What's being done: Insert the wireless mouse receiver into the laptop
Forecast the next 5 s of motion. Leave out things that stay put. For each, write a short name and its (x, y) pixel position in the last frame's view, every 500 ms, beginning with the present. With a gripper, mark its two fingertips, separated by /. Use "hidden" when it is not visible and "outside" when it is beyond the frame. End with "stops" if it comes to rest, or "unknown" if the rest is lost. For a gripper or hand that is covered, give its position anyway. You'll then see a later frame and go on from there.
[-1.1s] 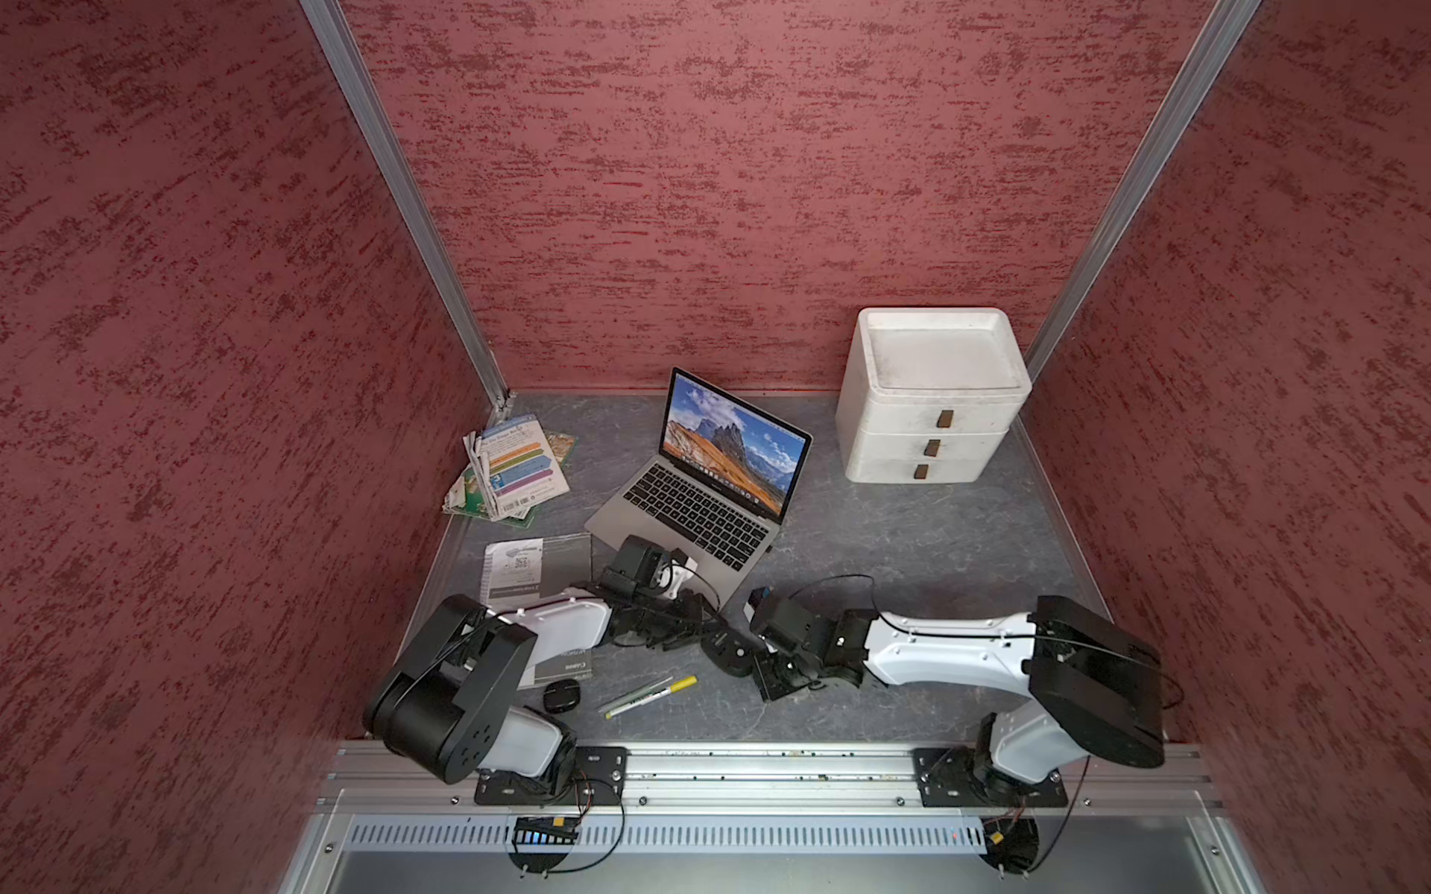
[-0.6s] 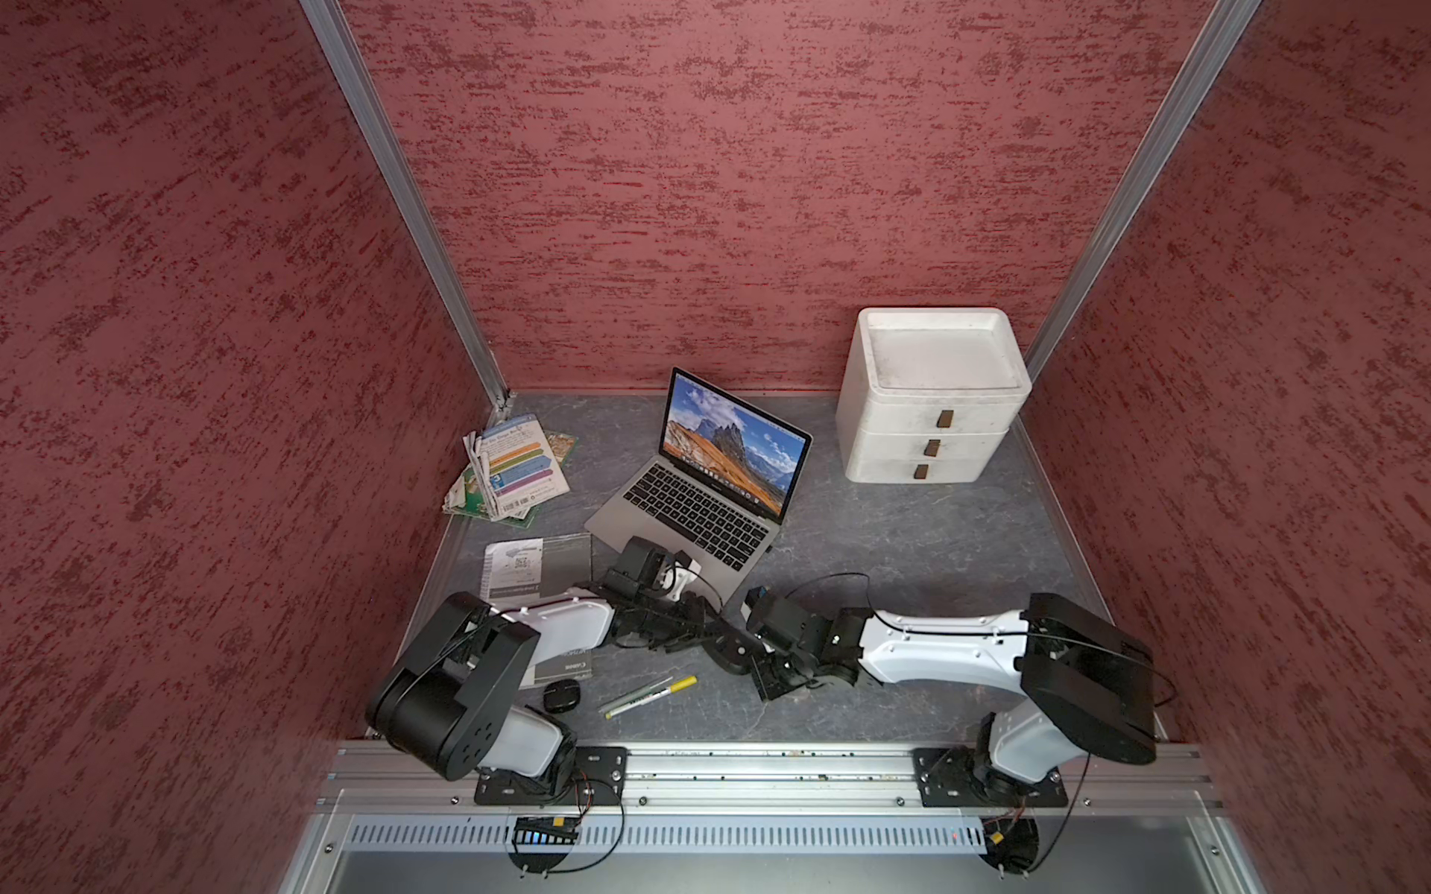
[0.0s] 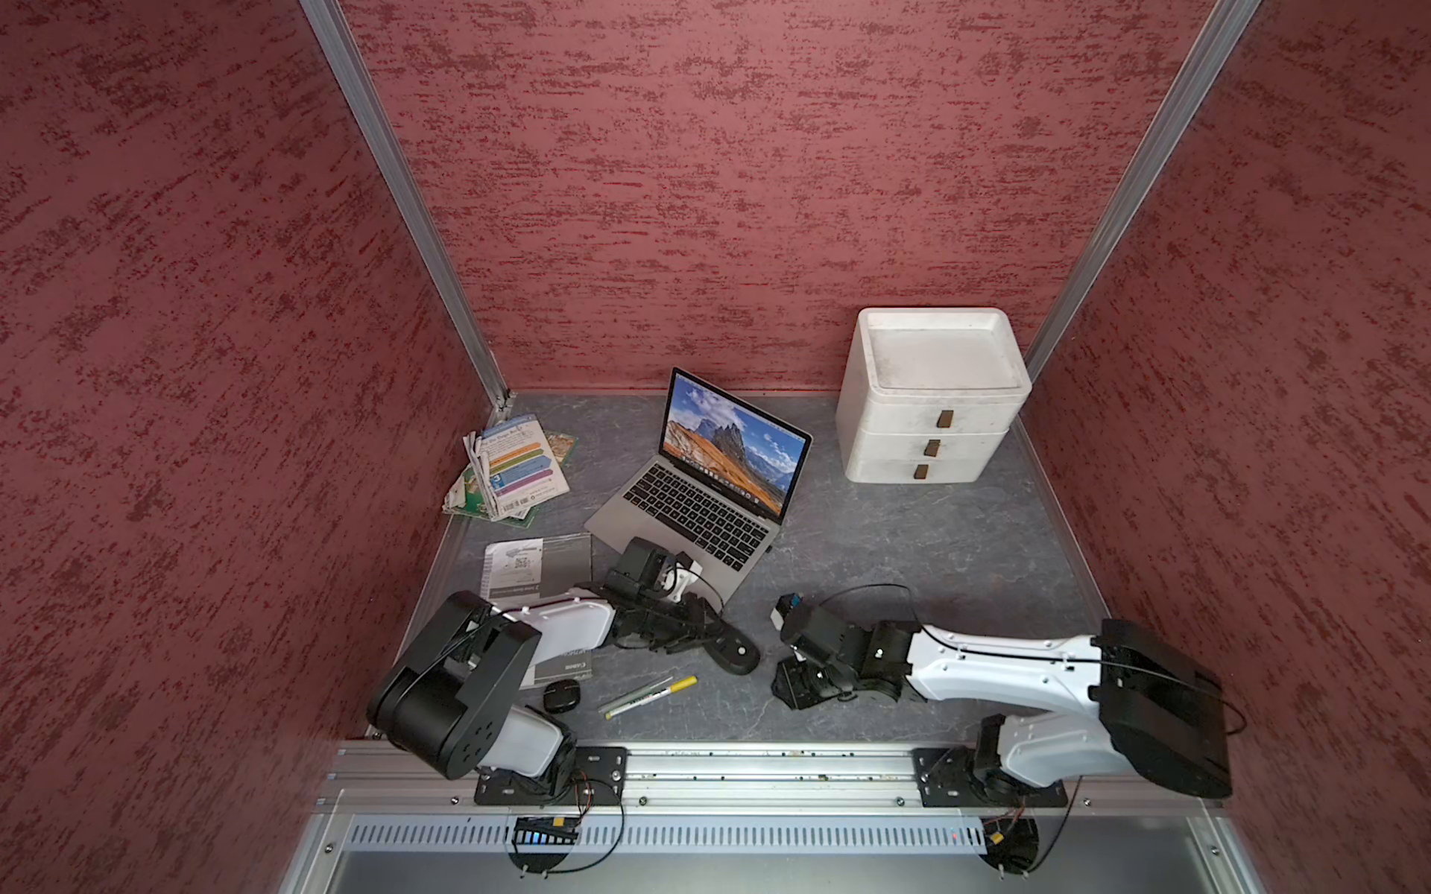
robot's right gripper: (774, 691)/(789, 686) (772, 673)/(794, 673) (759, 661)/(780, 668) (748, 658)/(766, 666) (750, 655)/(765, 662) (753, 650)/(762, 654) (753, 652)/(761, 656) (754, 659)/(763, 663) (754, 661)/(761, 664) (754, 664)/(760, 668) (759, 655)/(777, 664)

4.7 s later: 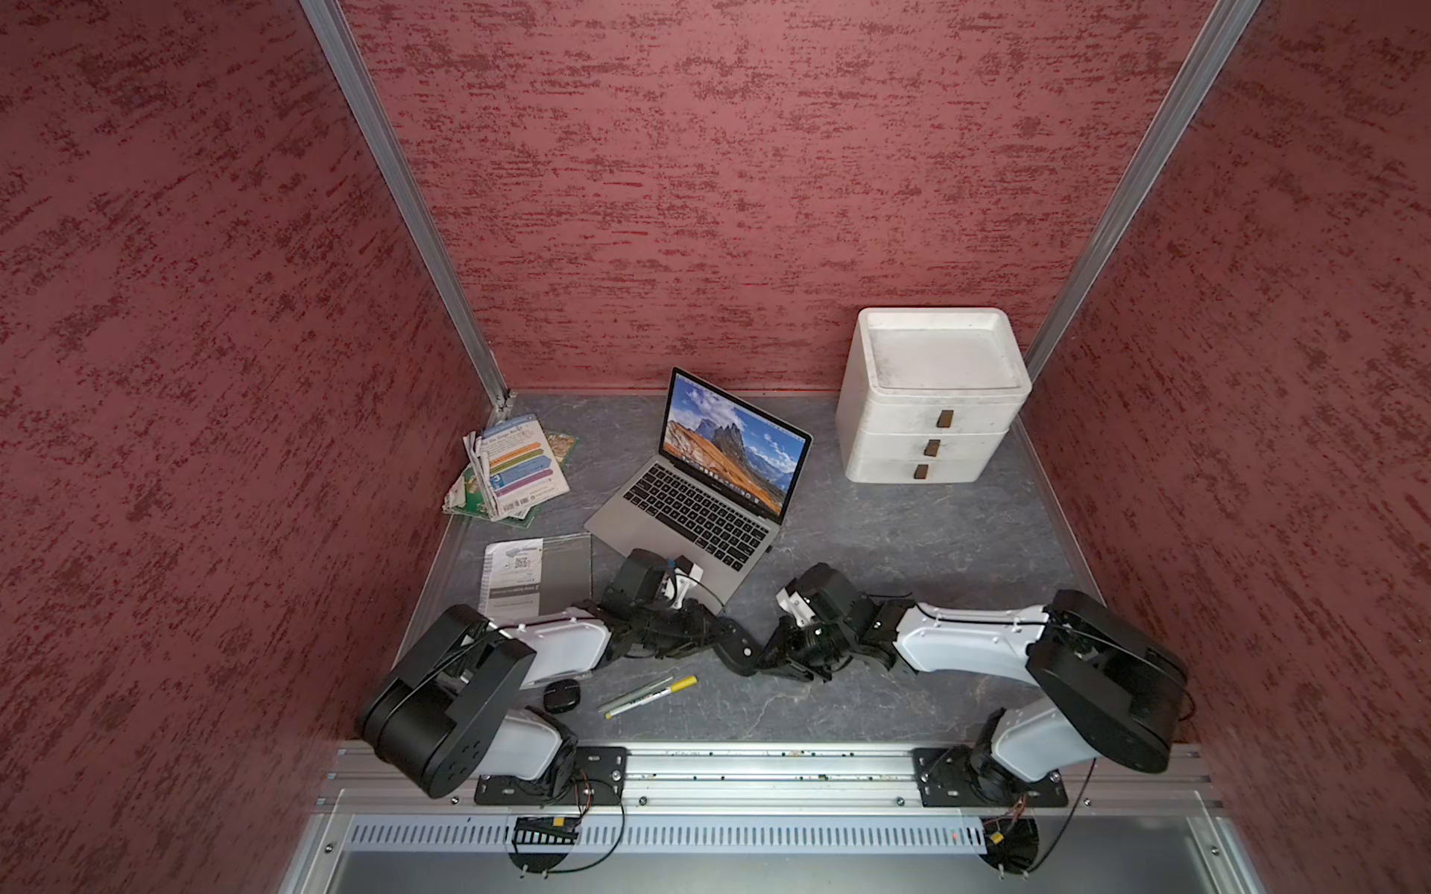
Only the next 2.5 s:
black wireless mouse: (736, 646) (742, 666) (761, 646) (774, 612) hidden hidden
robot's left gripper: (723, 643)/(732, 639) (730, 657)/(736, 655) (750, 635)/(753, 635) (712, 581)/(732, 581) (634, 570)/(669, 561) (572, 550)/(620, 531)
robot's right gripper: (753, 665)/(760, 669) (765, 644)/(786, 651) (752, 658)/(759, 658) (776, 596)/(789, 593) (815, 597)/(833, 584) (805, 566)/(859, 549)

